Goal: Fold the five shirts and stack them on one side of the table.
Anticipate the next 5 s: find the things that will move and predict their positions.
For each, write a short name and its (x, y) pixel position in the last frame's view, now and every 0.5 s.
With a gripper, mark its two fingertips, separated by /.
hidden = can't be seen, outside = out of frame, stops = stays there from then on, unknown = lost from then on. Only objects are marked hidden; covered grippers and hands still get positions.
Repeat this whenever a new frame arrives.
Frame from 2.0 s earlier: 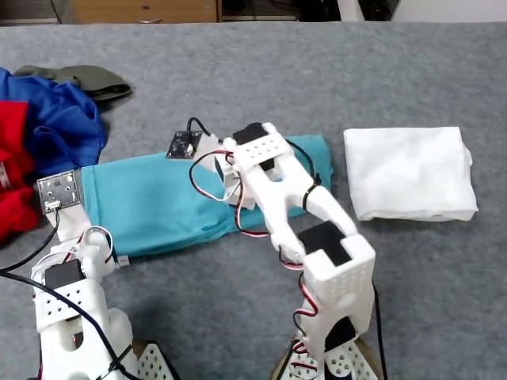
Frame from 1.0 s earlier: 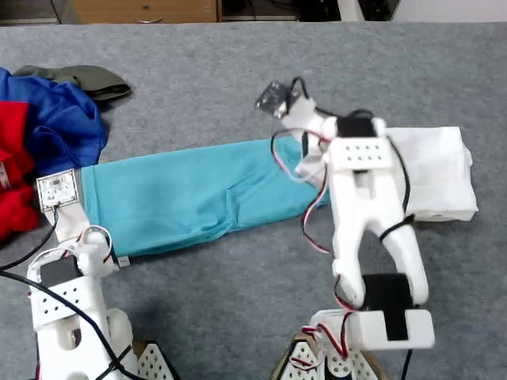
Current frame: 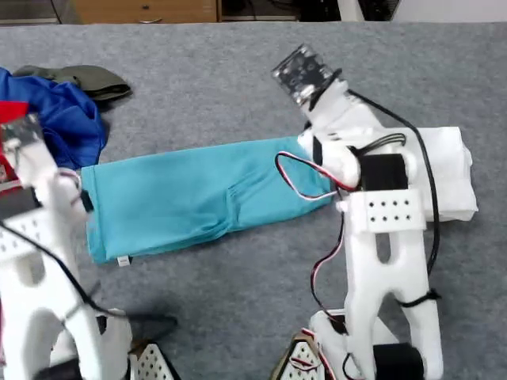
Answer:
teal shirt: (201, 196) (201, 196) (201, 196) (201, 196) (201, 196) (201, 196) (201, 196) (203, 195) (211, 192) (230, 186) (241, 183)
left gripper: (92, 211)/(82, 215) (98, 185)/(74, 192) (99, 195)/(74, 201) (101, 204)/(74, 210) (103, 212)/(76, 217) (109, 211)/(84, 215) (109, 211)/(94, 213) (119, 202)/(112, 203) (147, 185)/(143, 186) (201, 171)/(197, 171) (228, 165)/(224, 165)
right gripper: (314, 146)/(319, 143) (356, 120)/(363, 119) (350, 125)/(357, 125) (344, 131)/(350, 131) (339, 136)/(345, 135) (339, 136)/(345, 135) (339, 136)/(345, 135) (384, 101)/(390, 101) (457, 86)/(464, 86) (486, 87)/(492, 88) (489, 87)/(495, 88)

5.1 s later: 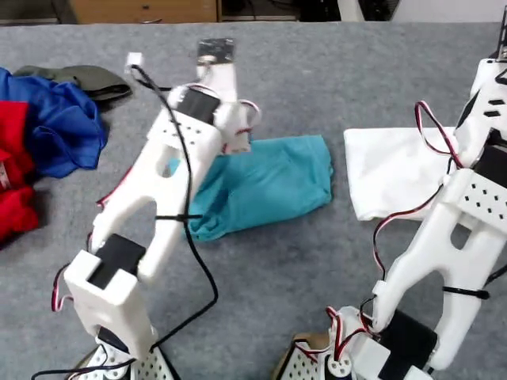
teal shirt: (243, 183) (262, 180) (265, 180) (267, 180) (269, 180) stops
left gripper: (232, 164)/(228, 164) (280, 162)/(276, 162) (243, 142)/(235, 144) (206, 122)/(194, 125) (169, 102)/(152, 106) (123, 132)/(111, 140) (117, 144)/(107, 152) (118, 149)/(110, 156) stops
right gripper: (489, 87)/(495, 88) (489, 87)/(495, 88) (454, 90)/(461, 89) (419, 93)/(427, 90) (384, 96)/(393, 91) (318, 141)/(332, 133) (305, 167)/(317, 161) (308, 159)/(314, 155) (311, 144)/(315, 141) (313, 133)/(317, 131) (287, 123)/(294, 119)

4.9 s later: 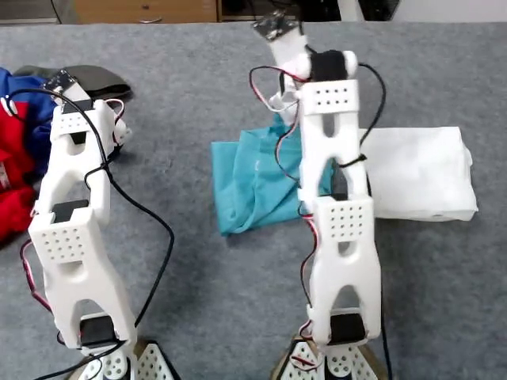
right gripper: (283, 123)/(288, 120) (298, 123)/(311, 117) (272, 135)/(288, 125) (258, 146)/(275, 136) (253, 153)/(271, 144) (262, 148)/(277, 141) (267, 148)/(275, 144) (268, 149)/(273, 147) (268, 148)/(273, 145) (290, 147)/(295, 145) (320, 163)/(325, 161)

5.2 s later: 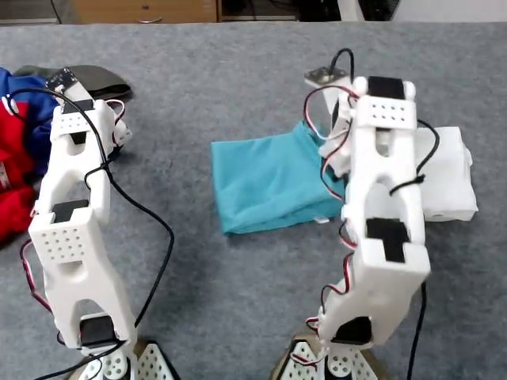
left gripper: (119, 153)/(111, 159) (119, 153)/(111, 159) (119, 153)/(111, 159) (121, 153)/(113, 159) (135, 152)/(127, 157) (164, 149)/(156, 153) (193, 147)/(185, 150) (214, 155)/(207, 157) (223, 173)/(217, 174) (224, 168)/(218, 169) (220, 160)/(213, 160)
right gripper: (334, 177)/(339, 175) (345, 195)/(350, 192) (353, 190)/(367, 184) (343, 159)/(359, 152) (315, 141)/(330, 135) (320, 154)/(334, 149) (325, 168)/(338, 163) (326, 190)/(338, 186) (324, 218)/(334, 215) (329, 217)/(339, 214) (334, 215)/(345, 212)

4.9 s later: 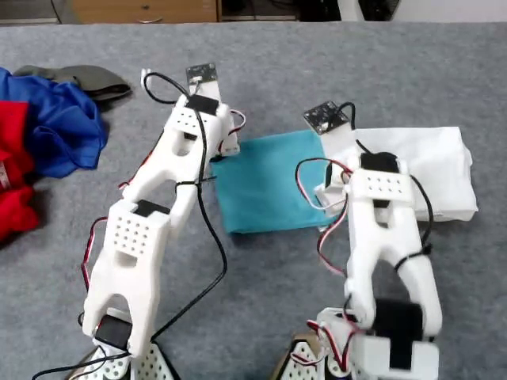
left gripper: (219, 160)/(213, 161) (220, 159)/(214, 160) (220, 144)/(213, 145) (195, 166)/(189, 168) (154, 219)/(148, 223) (139, 242)/(132, 246) stops
right gripper: (334, 213)/(345, 210) (339, 215)/(349, 212) (368, 219)/(379, 216) (368, 219)/(379, 218) (341, 214)/(349, 215) (318, 207)/(329, 213) (305, 212)/(321, 222) (303, 214)/(318, 225) (304, 211)/(316, 220) (308, 210)/(314, 215) (320, 197)/(325, 200)

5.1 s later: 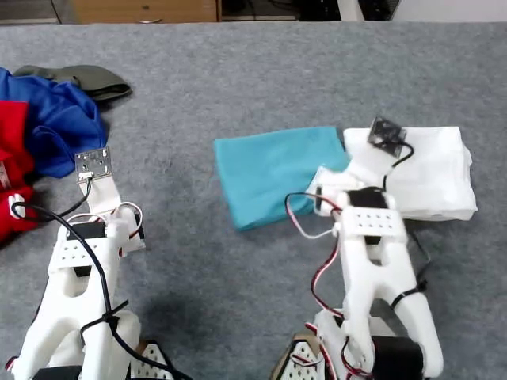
teal shirt: (285, 176) (291, 175) (282, 179) (283, 179) (284, 180) (283, 180) (282, 178) (279, 172) (297, 166) (346, 160) (395, 154)
right gripper: (323, 194)/(328, 197) (324, 188)/(330, 191) (299, 200)/(307, 204) (303, 198)/(314, 203) (305, 198)/(320, 204) (304, 205)/(316, 211) (306, 206)/(311, 209) (306, 197)/(311, 200) (325, 189)/(330, 192) (372, 181)/(377, 185) (418, 174)/(423, 177)

